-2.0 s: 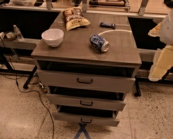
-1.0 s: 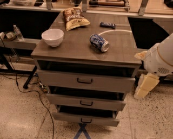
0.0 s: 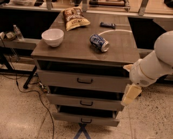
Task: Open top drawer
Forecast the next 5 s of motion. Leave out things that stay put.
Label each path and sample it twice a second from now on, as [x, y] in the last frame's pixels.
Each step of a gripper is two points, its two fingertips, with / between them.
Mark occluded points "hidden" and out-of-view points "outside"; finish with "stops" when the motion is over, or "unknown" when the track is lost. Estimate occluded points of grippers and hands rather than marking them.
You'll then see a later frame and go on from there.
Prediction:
grey wooden drawer with black handle: [86, 77] [86, 77] [86, 77] [86, 77] [85, 78] [85, 81] [85, 83] stops
robot gripper: [124, 67]/[123, 104] [120, 70]/[118, 104] [116, 73]/[113, 104] [112, 73]/[109, 99] [109, 76]/[107, 92] [107, 82]/[106, 90] [107, 85]/[106, 91] [109, 86]/[109, 92] [112, 80]/[111, 90] [116, 71]/[113, 87] [114, 72]/[113, 80]

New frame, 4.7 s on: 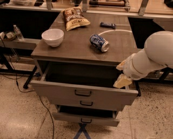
grey wooden drawer with black handle: [84, 84] [84, 84] [84, 84] [84, 84] [84, 84] [83, 88] [83, 91] [82, 95] [82, 99] [81, 101] [81, 102]
robot gripper: [117, 68]/[114, 86] [112, 74]/[112, 80] [108, 77]/[108, 80] [107, 81]/[107, 83] [107, 84]/[107, 87] [108, 92]/[108, 94] [109, 98]/[109, 101] [113, 105]/[113, 108] [117, 113]/[118, 116] [119, 118]/[120, 121] [121, 118]/[122, 122]

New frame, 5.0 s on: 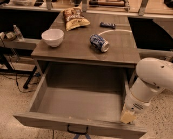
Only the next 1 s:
robot gripper: [121, 118]/[122, 122] [123, 103]/[123, 106] [130, 84]/[130, 87]

